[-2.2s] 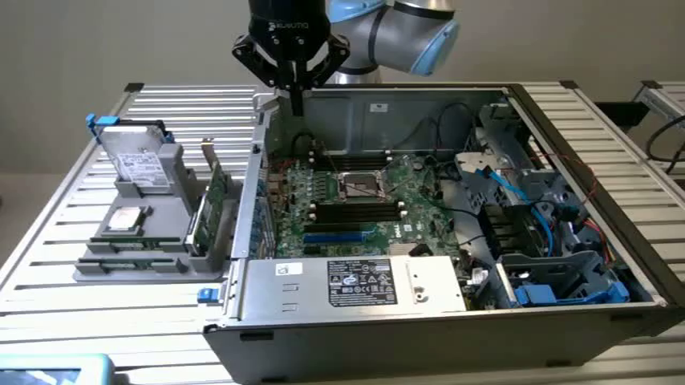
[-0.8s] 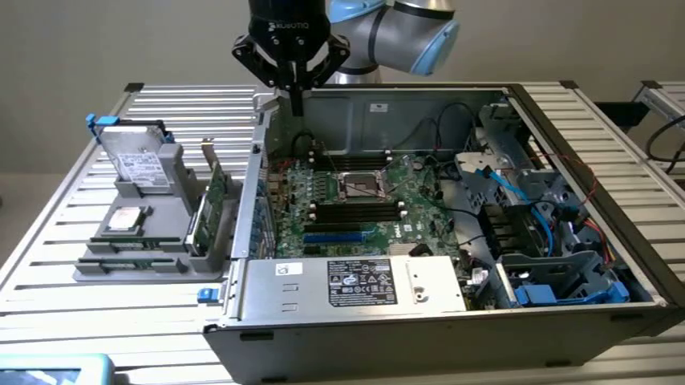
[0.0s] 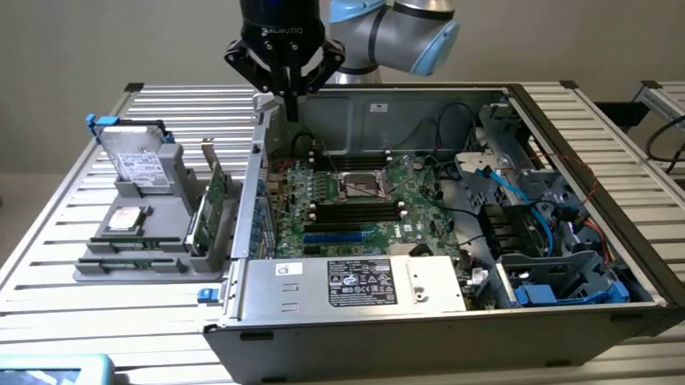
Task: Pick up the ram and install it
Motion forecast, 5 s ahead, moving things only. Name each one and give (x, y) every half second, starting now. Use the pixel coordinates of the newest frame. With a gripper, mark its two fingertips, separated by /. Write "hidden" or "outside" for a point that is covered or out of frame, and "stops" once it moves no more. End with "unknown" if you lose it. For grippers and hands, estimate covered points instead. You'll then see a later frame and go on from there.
gripper: (292, 118)/(292, 118) (281, 121)/(281, 121) (265, 124)/(265, 124) (250, 126)/(249, 126) (238, 129)/(237, 129) (225, 132)/(224, 132) (212, 136)/(211, 136) (199, 142)/(199, 142) (186, 148)/(185, 148) (172, 154)/(171, 154) (162, 163)/(162, 163)

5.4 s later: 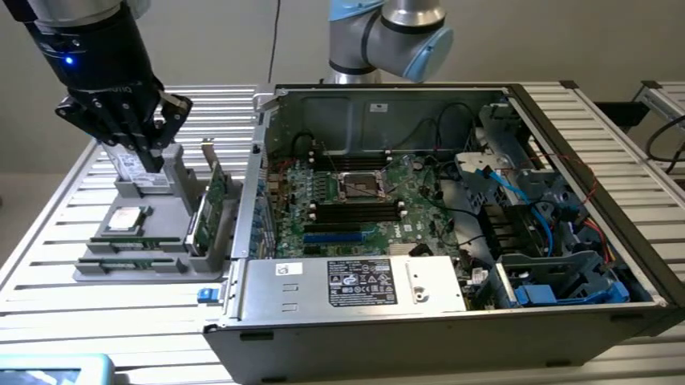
gripper: (155, 169)/(154, 169) (142, 174)/(141, 174) (133, 175)/(133, 175) (126, 177)/(125, 177) (118, 177)/(118, 177) (117, 178)/(117, 177) (118, 177)/(117, 177) (115, 177)/(115, 177) (109, 179)/(108, 179) stops

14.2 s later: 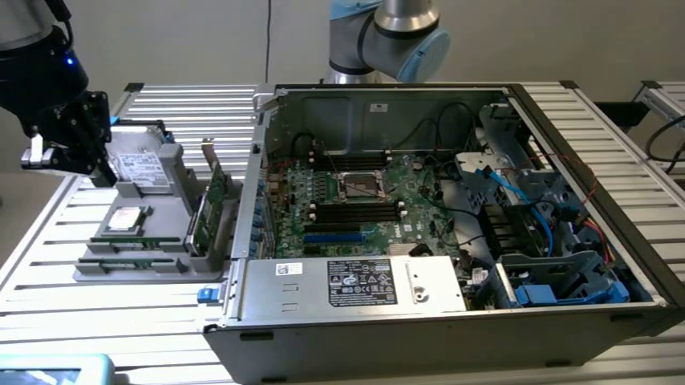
gripper: (107, 184)/(107, 185) (107, 184)/(107, 185) (107, 184)/(107, 185) (107, 185)/(107, 185) (108, 183)/(106, 188) (112, 180)/(105, 195) (114, 185)/(106, 201) (113, 190)/(105, 206) (115, 195)/(107, 211) (118, 200)/(110, 216) (120, 205)/(113, 221)

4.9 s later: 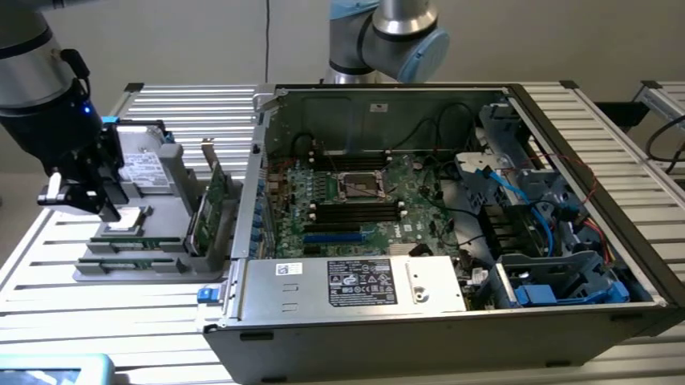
gripper: (120, 204)/(112, 220) (122, 209)/(115, 224) (124, 213)/(117, 229) (125, 220)/(118, 236) (127, 225)/(120, 241) (130, 228)/(123, 245) (131, 232)/(124, 248) (133, 236)/(127, 252) (135, 241)/(128, 257) (137, 244)/(130, 260) (138, 247)/(132, 263)

